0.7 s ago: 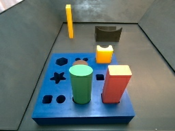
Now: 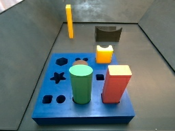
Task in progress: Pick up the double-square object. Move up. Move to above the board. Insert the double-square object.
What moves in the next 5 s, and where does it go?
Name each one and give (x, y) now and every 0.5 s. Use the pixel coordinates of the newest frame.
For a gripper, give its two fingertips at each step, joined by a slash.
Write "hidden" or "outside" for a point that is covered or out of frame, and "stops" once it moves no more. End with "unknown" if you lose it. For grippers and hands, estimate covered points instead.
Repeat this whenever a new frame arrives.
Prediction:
yellow double-square peg: (70, 22) (70, 22) (70, 21) (70, 21) (70, 21) (69, 16) (68, 9) (67, 3) (66, 1) (68, 1) (75, 1)
gripper: (85, 2)/(67, 2) (78, 8)/(60, 8) (79, 14)/(63, 15) (74, 14)/(67, 14) (74, 14)/(66, 14) (74, 9)/(66, 9) outside outside outside outside outside

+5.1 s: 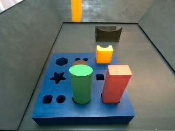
yellow double-square peg: (77, 2) (81, 2) (85, 3) (91, 11) (98, 20) (105, 28) (110, 37) (111, 44) (113, 50) (112, 52) (111, 54)
gripper: outside outside outside outside (107, 2)/outside (118, 15)/(110, 11) (116, 29)/(112, 23) (115, 39)/(110, 31) (118, 45)/(115, 37) (112, 51)/(109, 41) (115, 50)/(113, 41)

